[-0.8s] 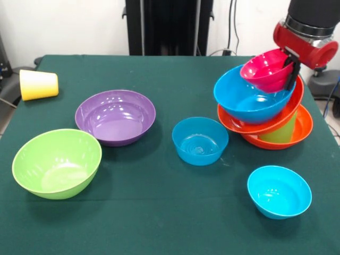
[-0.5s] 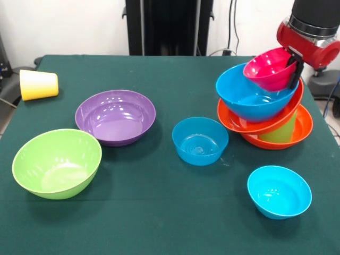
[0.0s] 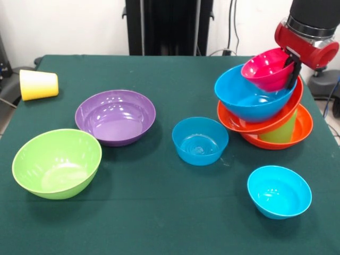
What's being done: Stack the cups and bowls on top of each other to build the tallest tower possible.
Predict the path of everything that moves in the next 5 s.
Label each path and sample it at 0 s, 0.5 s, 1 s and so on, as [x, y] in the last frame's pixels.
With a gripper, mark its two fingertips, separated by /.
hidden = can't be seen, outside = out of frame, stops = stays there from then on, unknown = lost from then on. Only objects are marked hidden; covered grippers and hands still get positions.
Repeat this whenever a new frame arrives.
small pink bowl: [269, 70] [273, 72] [291, 84] [294, 85] [299, 88] [308, 92] [312, 92] [311, 88] [304, 73] [285, 51] [283, 49]
large blue bowl: [256, 93] [258, 91] [277, 88] [283, 88] [289, 88] [298, 89] [303, 96] [304, 96] [304, 95] stops
shallow orange bowl: [261, 104] [261, 105] [271, 102] [276, 101] [281, 100] [288, 99] [295, 105] [298, 107] [304, 108] [304, 104] [305, 105]
gripper: [287, 88]/[287, 88] [292, 91]/[292, 91] [313, 103]/[313, 103] [316, 104]/[316, 104] [316, 105]/[316, 105] [327, 111]/[327, 111] [331, 111]/[331, 111] [333, 107]/[333, 107] [321, 88]/[321, 88] [298, 65]/[298, 65] [295, 64]/[295, 64]

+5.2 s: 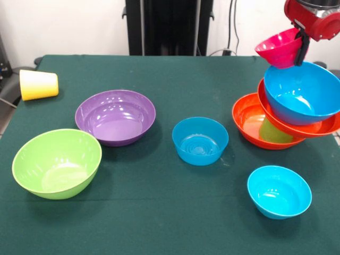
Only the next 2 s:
small pink bowl: [282, 48] [283, 48] [282, 48] [277, 63] [264, 81]
large blue bowl: [303, 93] [303, 93] [303, 93] [294, 86] [272, 84]
shallow orange bowl: [305, 105] [305, 105] [305, 105] [298, 100] [281, 95]
gripper: [295, 64]/[295, 64] [297, 64]/[297, 64] [295, 63]/[295, 63] [293, 75]/[293, 75] [276, 101]/[276, 101]

